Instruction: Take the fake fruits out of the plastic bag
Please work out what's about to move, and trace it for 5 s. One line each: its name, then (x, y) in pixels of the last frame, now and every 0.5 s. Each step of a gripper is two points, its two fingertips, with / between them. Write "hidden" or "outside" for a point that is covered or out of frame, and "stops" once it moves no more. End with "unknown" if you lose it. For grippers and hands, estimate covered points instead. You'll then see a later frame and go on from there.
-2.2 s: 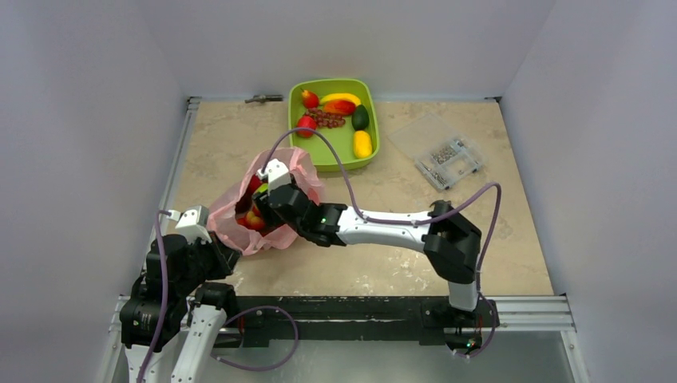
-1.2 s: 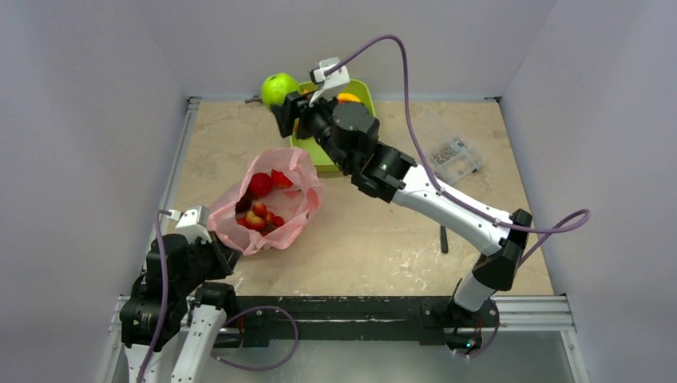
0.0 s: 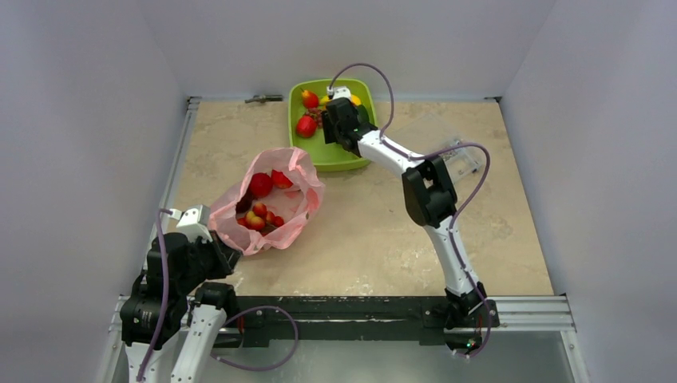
pink plastic bag: (267, 203) (267, 203) (267, 203) (266, 204) (263, 208) (264, 213) (263, 217) (261, 218) (261, 212) stops
bunch of red-yellow lychees: (258, 218) (258, 218) (258, 218) (258, 219) (255, 224) (253, 229) (254, 234) (253, 235) hidden hidden (264, 210)
robot's left gripper: (241, 253)/(241, 253) (241, 252)/(241, 252) (241, 252)/(241, 252) (241, 253)/(241, 253) (241, 264)/(241, 264) (243, 279)/(243, 279) (242, 283)/(242, 283) (241, 279)/(241, 279) (238, 262)/(238, 262) stops
robot's right gripper: (332, 133)/(347, 130) (331, 132)/(356, 127) (339, 160)/(365, 156) (303, 155)/(327, 143) (248, 220)/(261, 211) (259, 232)/(275, 222) (239, 231)/(264, 213) (250, 227)/(258, 220) (254, 222)/(263, 216) (255, 211)/(264, 205) (255, 199)/(265, 193)

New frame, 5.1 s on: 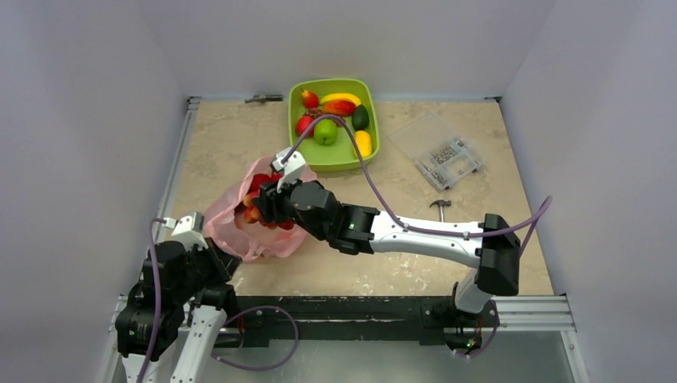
pink plastic bag: (260, 212) (263, 211) (264, 210) (264, 210) (264, 210) (264, 210) (264, 210) (260, 214) (265, 211) (268, 216) (265, 228)
bunch of red-yellow lychees: (264, 210) (253, 143) (319, 117) (338, 142) (339, 150) stops
dark red apple: (241, 204) (242, 201) (242, 200) (242, 200) (242, 200) (242, 200) (242, 200) (241, 206) (248, 212) (252, 227) (252, 233)
bright red apple: (278, 180) (280, 180) (280, 180) (280, 180) (280, 180) (280, 180) (280, 180) (284, 181) (283, 184) (289, 188) (280, 196)
round crimson fruit: (261, 185) (261, 185) (261, 185) (261, 185) (261, 185) (261, 185) (261, 185) hidden (266, 199) stops
smooth red fruit: hidden hidden hidden hidden hidden hidden hidden (226, 236) hidden (242, 237) hidden
robot's left gripper: (240, 259)/(240, 259) (241, 259)/(241, 259) (243, 260)/(243, 260) (243, 260)/(243, 260) (243, 260)/(243, 260) (243, 260)/(243, 260) (243, 260)/(243, 260) (223, 271)/(223, 271) (241, 219)/(241, 219) (238, 267)/(238, 267) (236, 273)/(236, 273)
robot's right gripper: (253, 196)/(264, 190) (243, 128)/(255, 123) (313, 83)/(324, 84) (329, 120)/(339, 120) (328, 132)/(346, 131) (322, 136)/(345, 133) (250, 191)/(269, 176) (249, 220)/(258, 213) (261, 220)/(271, 215) (255, 225)/(277, 212) (248, 259)/(267, 238)

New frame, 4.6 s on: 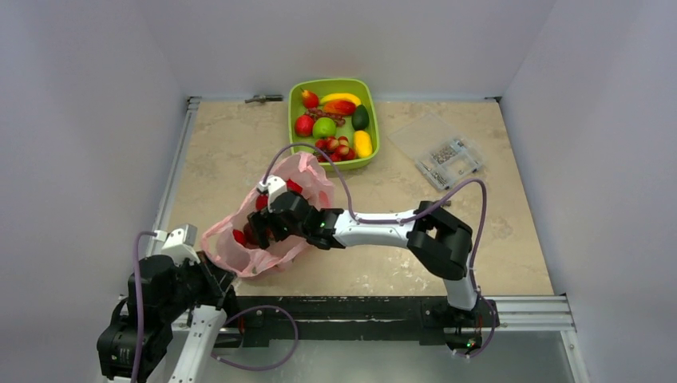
pink plastic bag: (268, 218) (264, 232) (264, 226) (267, 218) (268, 215) stops
dark red apple: (253, 232) (252, 234) (252, 218) (264, 194) (268, 178) (280, 148) (292, 117) (318, 105) (344, 119) (349, 125) hidden
bright red apple: (291, 189) (276, 199) hidden hidden hidden hidden (289, 185) stops
robot's left gripper: (235, 274)/(235, 274) (237, 270)/(237, 270) (237, 266)/(237, 266) (237, 266)/(237, 266) (237, 263)/(237, 263) (240, 261)/(240, 261) (243, 262)/(243, 262) stops
robot's right gripper: (252, 236)/(274, 219) (249, 263)/(267, 242) (252, 236)/(263, 229) (260, 200)/(274, 194) (262, 213)/(274, 205) (268, 216)/(279, 207) (266, 159)/(279, 151) (320, 111)/(333, 110) (346, 129)/(358, 131) (342, 131)/(361, 133) (335, 137)/(357, 135)

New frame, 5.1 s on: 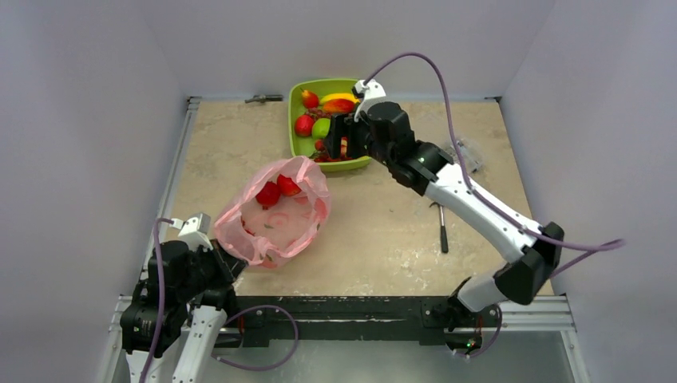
bright red apple: (289, 185) hidden (289, 185) hidden hidden hidden hidden (279, 191) (273, 192) (287, 137) (316, 87)
robot's right gripper: (325, 139)/(348, 133) (258, 210)/(274, 195) (274, 215)/(284, 208) (284, 188)/(297, 183) (272, 179)/(293, 171) (280, 181)/(295, 175) (281, 184)/(296, 177) (275, 222)/(290, 212) (270, 206)/(285, 195) (280, 157)/(298, 148) (315, 90)/(334, 89)

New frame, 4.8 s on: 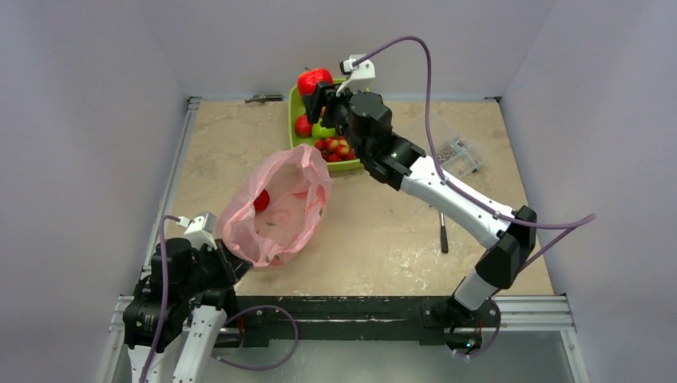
pink plastic bag: (274, 207) (274, 207) (274, 207) (274, 207) (274, 207) (275, 202) (277, 208) (273, 212) (280, 225) (287, 239) (284, 237)
bright red apple: (314, 84) (320, 92) (325, 101) (329, 106) stops
round crimson fruit: (259, 200) (259, 200) (259, 200) (259, 200) (259, 200) (258, 200) (268, 217) (274, 228) hidden hidden hidden
robot's left gripper: (251, 264)/(251, 264) (252, 264)/(252, 264) (252, 264)/(252, 264) (252, 264)/(252, 264) (252, 264)/(252, 264) (249, 221)/(249, 221) (252, 248)/(252, 248) (251, 274)/(251, 274) (237, 258)/(237, 258) (237, 266)/(237, 266) (229, 265)/(229, 265)
robot's right gripper: (307, 95)/(327, 93) (323, 100)/(340, 100) (330, 113)/(348, 113) (326, 113)/(351, 112) (322, 166)/(346, 163) (341, 194)/(364, 188) (321, 184)/(342, 173) (263, 219)/(273, 210) (279, 220)/(287, 215) (294, 248)/(306, 243) (266, 243)/(286, 228)

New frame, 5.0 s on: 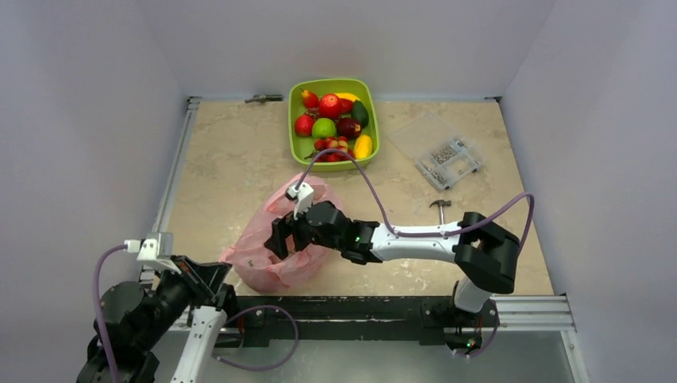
pink plastic bag: (284, 237) (284, 241) (278, 236) (276, 243) (275, 246) (262, 188) (265, 202) (273, 206) (280, 206) (280, 206) (273, 208)
smooth red fruit: hidden hidden hidden hidden hidden (237, 212) (250, 229) hidden hidden hidden (252, 234)
robot's left gripper: (229, 263)/(229, 263) (236, 260)/(236, 260) (215, 264)/(215, 264) (218, 259)/(218, 259) (220, 260)/(220, 260) (182, 194)/(182, 194) (217, 259)/(217, 259) (204, 276)/(230, 274) (221, 218)/(252, 217) (231, 229)/(264, 235) (240, 238)/(243, 239)
robot's right gripper: (265, 244)/(285, 227) (267, 255)/(286, 234) (282, 209)/(308, 190) (260, 200)/(290, 185) (249, 190)/(266, 190) (245, 105)/(245, 105) (292, 183)/(294, 183) (322, 198)/(345, 182) (305, 205)/(333, 196) (291, 209)/(320, 204) (287, 210)/(309, 205)

